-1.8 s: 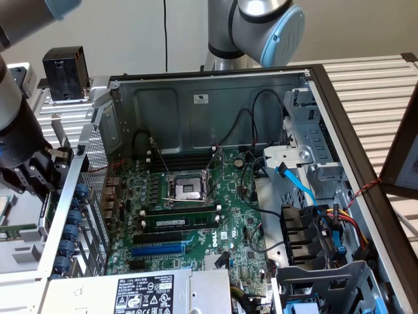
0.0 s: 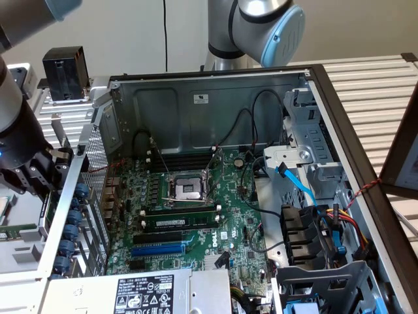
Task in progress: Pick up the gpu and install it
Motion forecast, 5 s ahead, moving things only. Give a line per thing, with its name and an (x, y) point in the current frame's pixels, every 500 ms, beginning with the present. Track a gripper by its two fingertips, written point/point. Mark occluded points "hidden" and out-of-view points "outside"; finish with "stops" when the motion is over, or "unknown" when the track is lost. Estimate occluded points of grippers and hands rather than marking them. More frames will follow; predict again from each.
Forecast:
green graphics card with black cooler: (56, 195) (56, 195) (56, 195) (56, 195) (56, 195) (56, 195) (56, 195) (56, 195) (55, 193) (53, 188) (52, 184)
black two-finger gripper: (47, 204)/(58, 203) (47, 204)/(59, 202) (48, 203)/(59, 202) (48, 203)/(59, 202) (48, 203)/(59, 201) (48, 203)/(59, 201) (48, 203)/(59, 201) (49, 203)/(59, 202) (48, 201)/(57, 200) (46, 197)/(56, 196) (44, 192)/(54, 192)

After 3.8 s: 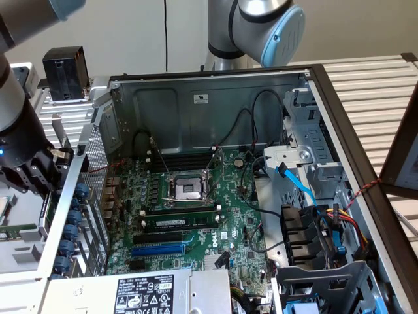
green graphics card with black cooler: (56, 195) (54, 190) (52, 186) (49, 177) (46, 165) (42, 153) (38, 137) (37, 124) (38, 112) (42, 99) (48, 85)
black two-finger gripper: (49, 203)/(58, 202) (47, 198)/(57, 198) (45, 194)/(55, 193) (42, 186)/(52, 185) (37, 174)/(49, 174) (33, 163)/(44, 162) (28, 149)/(39, 148) (27, 136)/(40, 135) (28, 124)/(41, 123) (33, 111)/(47, 110) (38, 97)/(52, 96)

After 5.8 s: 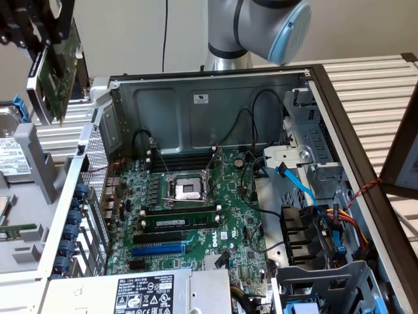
green graphics card with black cooler: (56, 69) (66, 70) (76, 70) (86, 71) (102, 73) (117, 76) (134, 80) (155, 87) (170, 91) (181, 94) (186, 95)
black two-finger gripper: (46, 78)/(61, 77) (56, 78)/(71, 77) (65, 78)/(81, 76) (76, 77)/(92, 76) (92, 78)/(109, 77) (108, 80)/(125, 78) (126, 83)/(142, 82) (147, 90)/(164, 89) (162, 95)/(178, 94) (173, 99)/(189, 97) (178, 100)/(194, 99)

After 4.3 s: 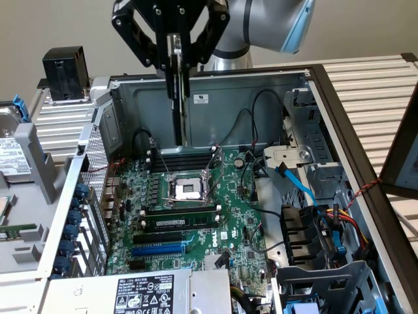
green graphics card with black cooler: (179, 94) (184, 95) (190, 95) (195, 96) (196, 97) (193, 98) (190, 98) (187, 98) (184, 99) (181, 99) (179, 99)
black two-finger gripper: (170, 98)/(187, 97) (176, 99)/(192, 98) (182, 101)/(198, 100) (187, 102)/(203, 101) (189, 104)/(204, 102) (188, 106)/(203, 103) (188, 108)/(202, 105) (187, 110)/(201, 106) (186, 112)/(199, 107) (185, 114)/(197, 108) (183, 116)/(194, 110)

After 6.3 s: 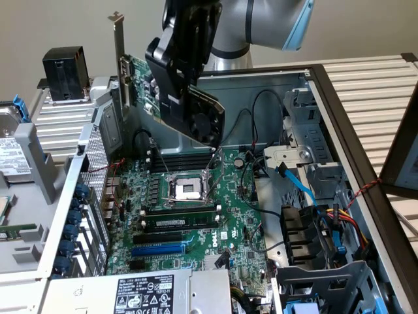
green graphics card with black cooler: (173, 101) (172, 102) (171, 104) (170, 105) (169, 107) (171, 107) (172, 110) (174, 115) (172, 122) (170, 128) (170, 132)
black two-finger gripper: (178, 122)/(187, 114) (178, 124)/(186, 116) (178, 126)/(185, 117) (179, 128)/(184, 119) (180, 130)/(184, 121) (181, 130)/(185, 121) (183, 132)/(186, 123) (185, 136)/(187, 127) (185, 141)/(185, 132) (184, 145)/(184, 136) (184, 149)/(184, 140)

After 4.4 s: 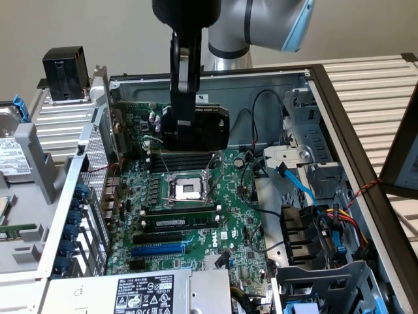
green graphics card with black cooler: (170, 127) (170, 131) (169, 135) (166, 138) (164, 141) (161, 145) (159, 147) (156, 153) (155, 161) (154, 169) (154, 175)
black two-finger gripper: (184, 145)/(184, 135) (184, 148)/(184, 139) (182, 151)/(182, 142) (180, 154)/(180, 145) (177, 156)/(177, 147) (175, 159)/(174, 150) (172, 161)/(171, 152) (169, 167)/(168, 158) (167, 175)/(166, 166) (166, 183)/(165, 174) (166, 190)/(165, 181)

